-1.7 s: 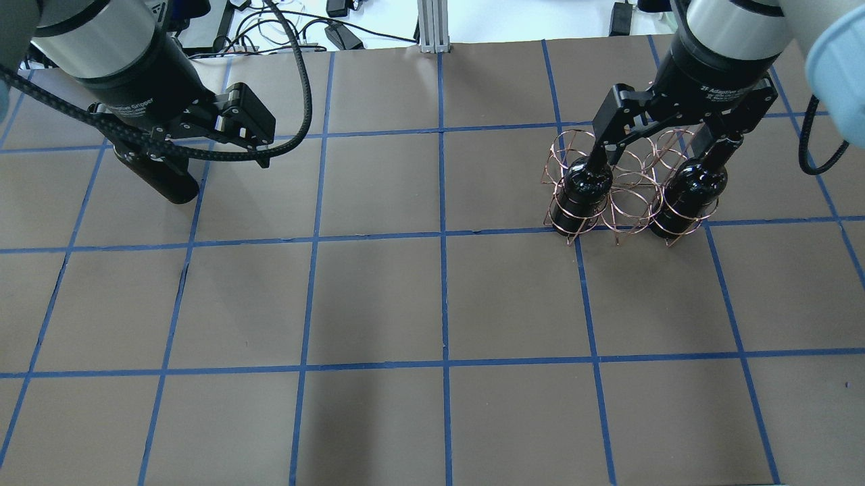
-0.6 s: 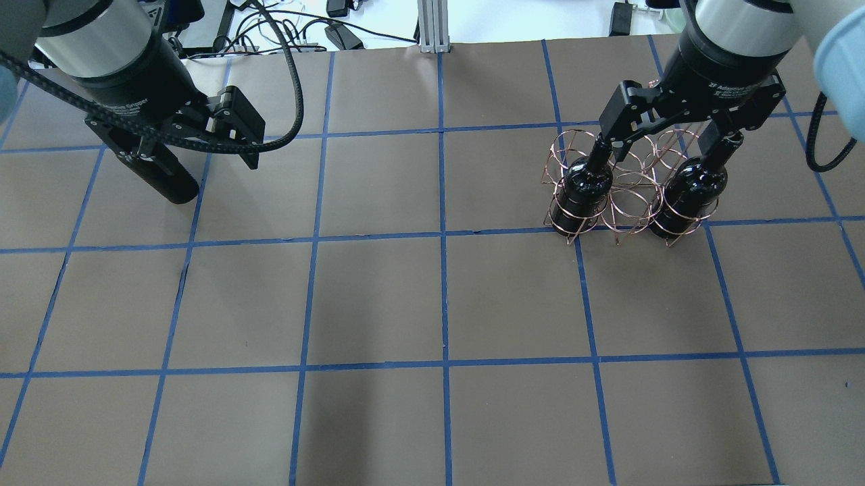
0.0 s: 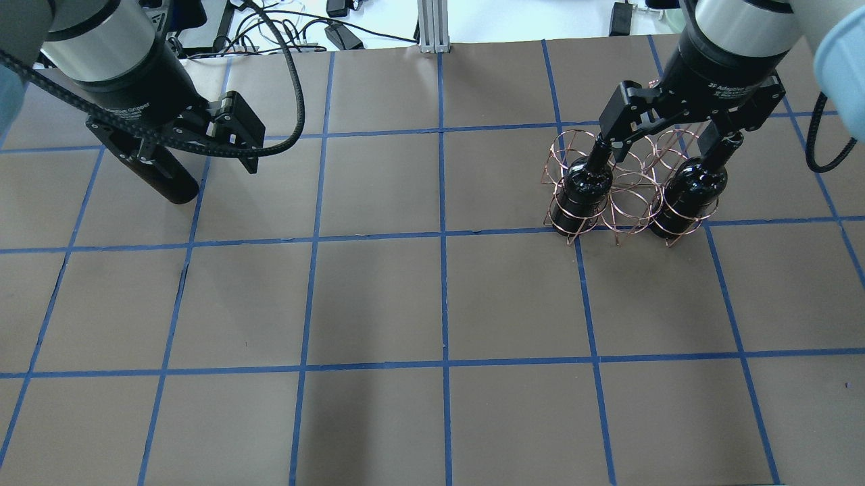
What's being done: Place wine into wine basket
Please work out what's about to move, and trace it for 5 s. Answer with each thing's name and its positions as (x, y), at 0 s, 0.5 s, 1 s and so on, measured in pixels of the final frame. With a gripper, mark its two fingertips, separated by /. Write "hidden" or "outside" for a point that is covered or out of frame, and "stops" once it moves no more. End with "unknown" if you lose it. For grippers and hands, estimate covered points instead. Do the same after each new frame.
robot's left gripper: (178, 171)/(252, 167) (141, 146)/(212, 143) (74, 124)/(142, 123) (44, 105)/(106, 105) (62, 97)/(116, 99) (82, 108)/(132, 111) (88, 119)/(131, 120) (92, 122)/(129, 123) (97, 124)/(130, 124) (99, 126)/(129, 125) (105, 131)/(122, 131)

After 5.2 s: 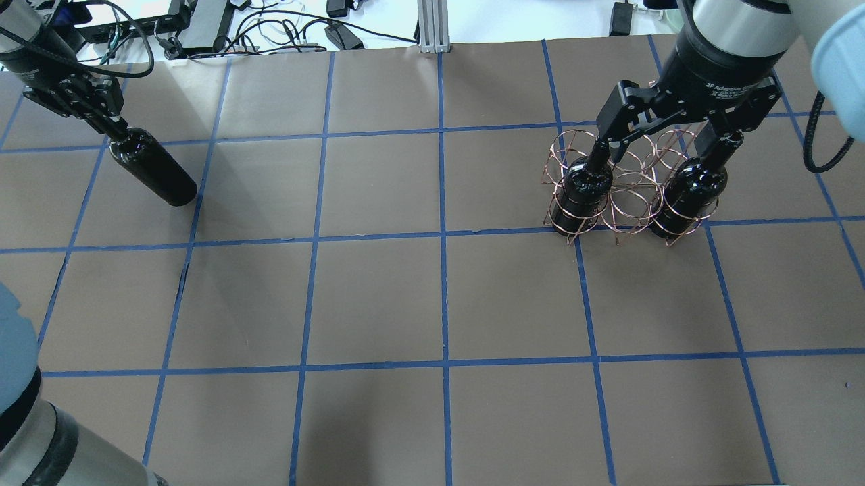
dark wine bottle: (149, 162) (207, 156) (291, 188) (364, 225) (394, 248) (400, 261) (404, 268) stops
robot's left gripper: (104, 128)/(122, 128) (159, 115)/(179, 115) (251, 150)/(271, 152) (343, 197)/(364, 200) (377, 225)/(397, 229) (382, 233)/(402, 238) (383, 243)/(403, 248) (386, 244)/(406, 250) (384, 244)/(412, 251) (352, 203)/(415, 215) (258, 131)/(328, 131)
robot's right gripper: (619, 155)/(696, 151) (619, 155)/(697, 150) (620, 154)/(698, 149) (622, 139)/(702, 134) (622, 146)/(702, 141) (621, 145)/(701, 140) (619, 146)/(698, 142) (617, 145)/(696, 140) (616, 148)/(694, 142) (608, 148)/(685, 142) (530, 166)/(605, 164)

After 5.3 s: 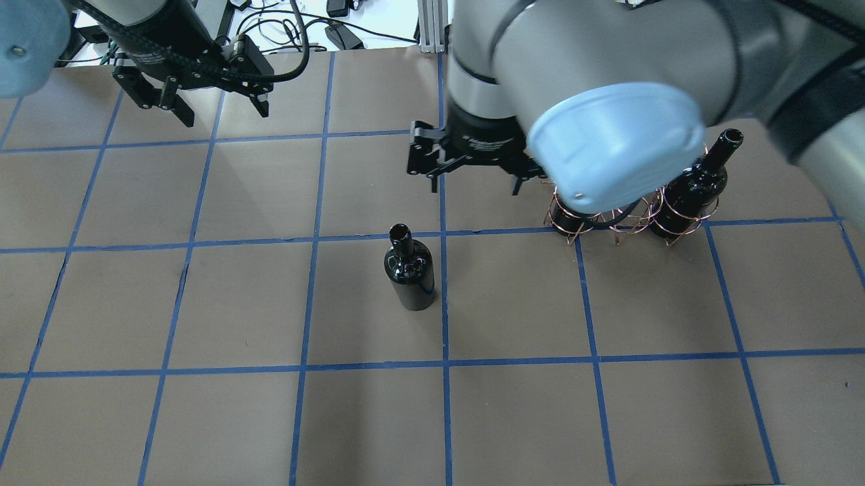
dark wine bottle: (409, 271) (409, 271) (409, 271) (409, 271) (409, 271) (409, 271) (409, 271) (405, 266) (432, 255) (550, 225) (662, 192)
robot's left gripper: (195, 122)/(263, 113) (178, 135)/(244, 122) (162, 136)/(230, 122) (156, 140)/(223, 126) (155, 149)/(221, 135) (159, 155)/(225, 140) (162, 155)/(227, 141) (161, 156)/(227, 141) (165, 156)/(231, 142) (182, 157)/(249, 145) (199, 157)/(268, 147)
robot's right gripper: (439, 185)/(512, 189) (364, 219)/(430, 222) (382, 234)/(446, 235) (382, 236)/(443, 238) (377, 238)/(432, 241) (380, 241)/(426, 243) (388, 247)/(422, 249) (390, 245)/(412, 247) (418, 226)/(442, 228) (563, 193)/(591, 195) (693, 147)/(723, 150)

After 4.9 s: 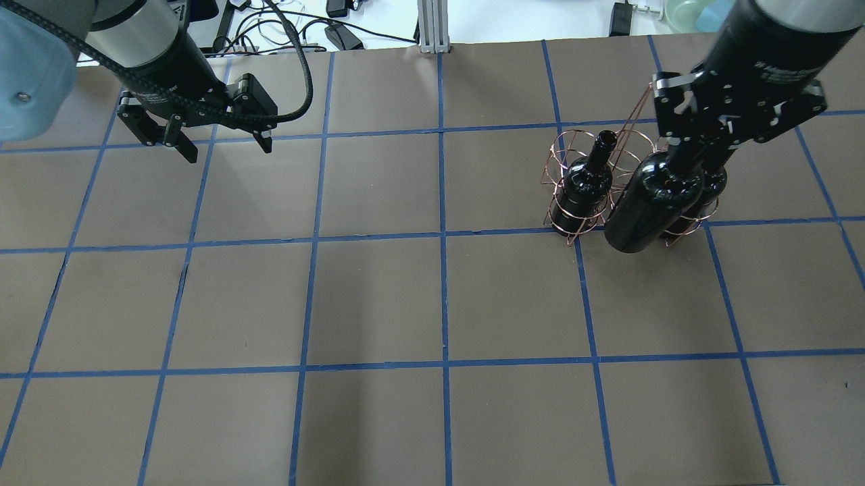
dark wine bottle: (655, 197) (683, 169) (672, 150) (667, 147) (664, 152) (661, 158) (657, 163) (652, 171) (643, 183) (639, 188) (638, 189)
robot's left gripper: (198, 157)/(267, 147) (195, 160)/(265, 152) (190, 166)/(261, 157) stops
robot's right gripper: (677, 153)/(707, 156) (711, 122)/(741, 124) (696, 102)/(723, 104) (689, 104)/(716, 105) (685, 109)/(710, 110) (682, 115)/(707, 116) (677, 121)/(701, 123) (669, 136)/(693, 137) (656, 149)/(678, 149) (652, 154)/(675, 155) (643, 141)/(692, 143)

